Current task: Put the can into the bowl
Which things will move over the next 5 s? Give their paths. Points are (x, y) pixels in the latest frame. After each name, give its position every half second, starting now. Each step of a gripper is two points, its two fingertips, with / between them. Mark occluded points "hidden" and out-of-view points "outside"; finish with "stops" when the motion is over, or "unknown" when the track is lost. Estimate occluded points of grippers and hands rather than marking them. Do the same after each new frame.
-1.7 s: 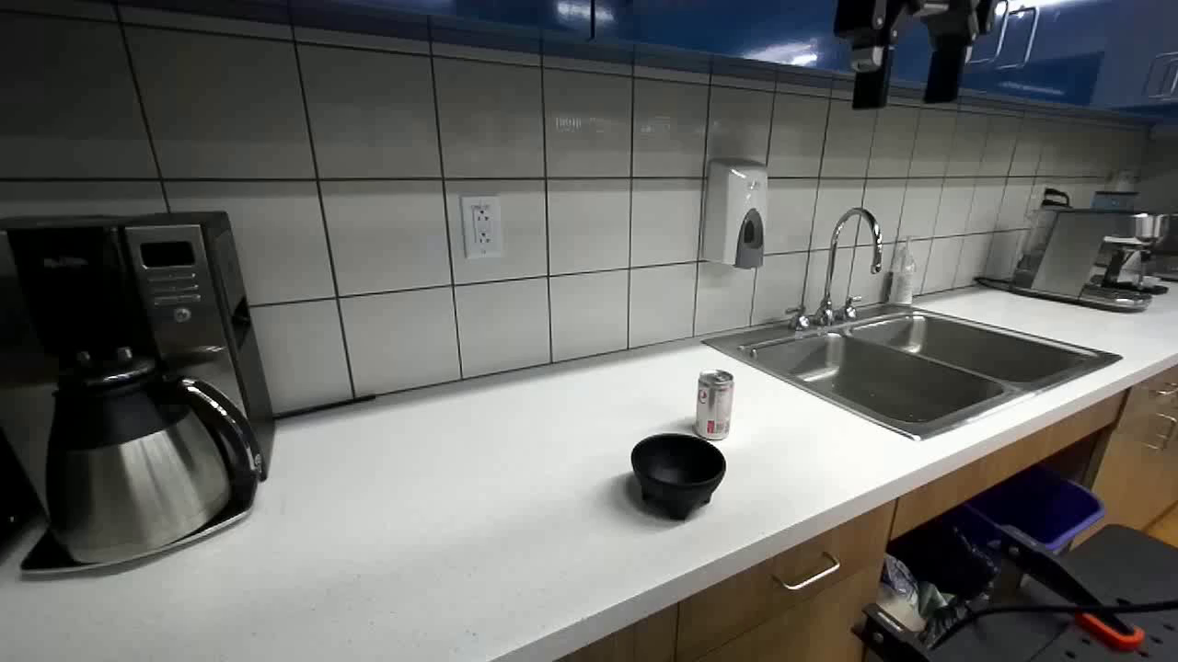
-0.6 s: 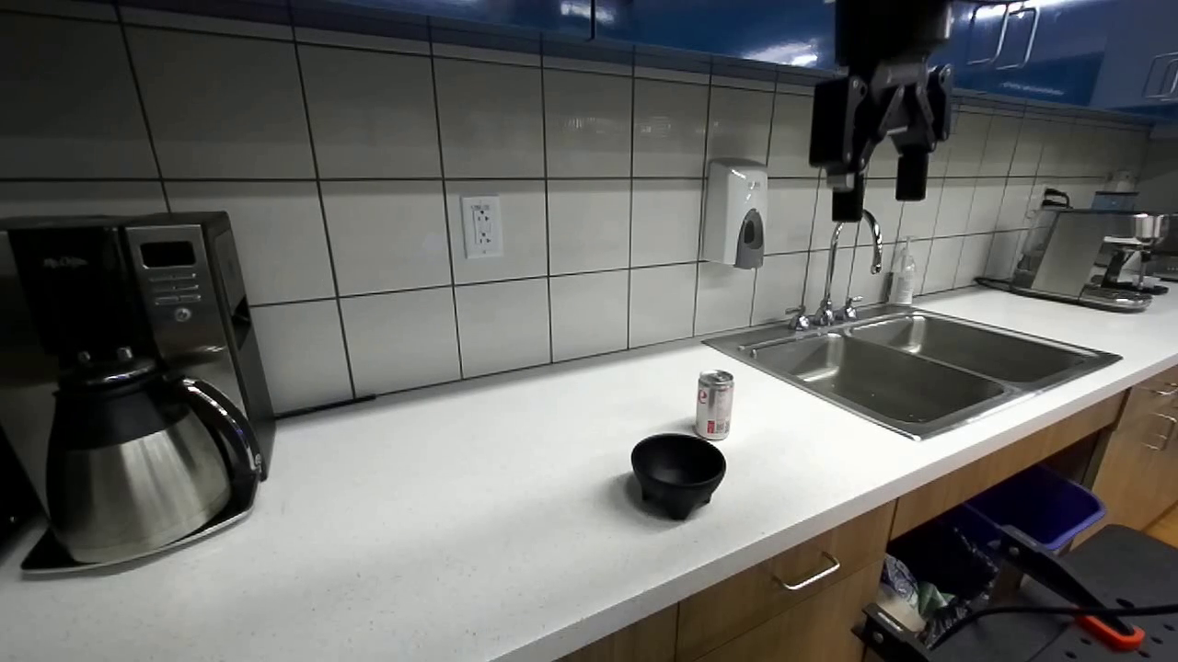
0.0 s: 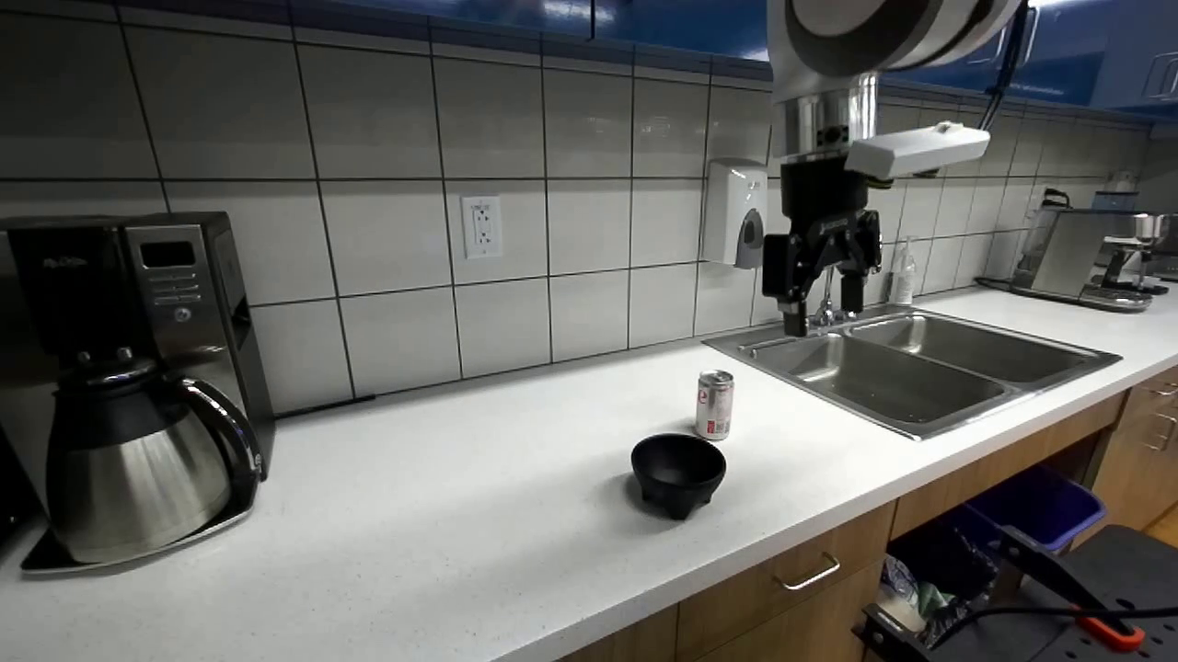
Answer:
gripper: (847, 310)/(798, 334) (803, 357)/(755, 378) (783, 377)/(730, 394) (780, 383)/(727, 399) (767, 394)/(714, 408) (747, 391)/(696, 404) (738, 388)/(688, 400) (739, 389)/(690, 402) (740, 390)/(690, 402) stops

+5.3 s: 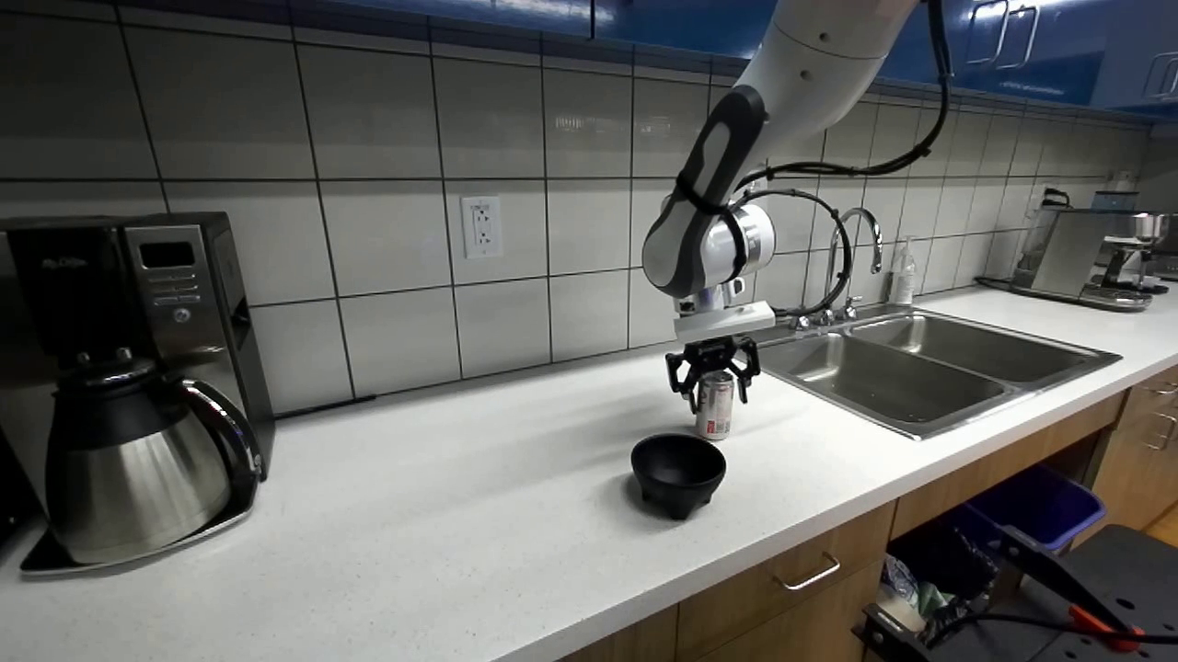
silver soda can: (714, 405) (714, 403) (707, 386) (710, 364) (705, 364) (699, 398) (696, 418) (694, 433) (684, 440) (678, 444) (679, 450)
gripper: (742, 401)/(696, 412) (732, 405)/(697, 412) (726, 391)/(690, 394) (730, 367)/(692, 369) (726, 369)/(684, 370) (722, 400)/(675, 406) (720, 420)/(672, 427) (719, 433)/(671, 441) (706, 435)/(660, 442) stops

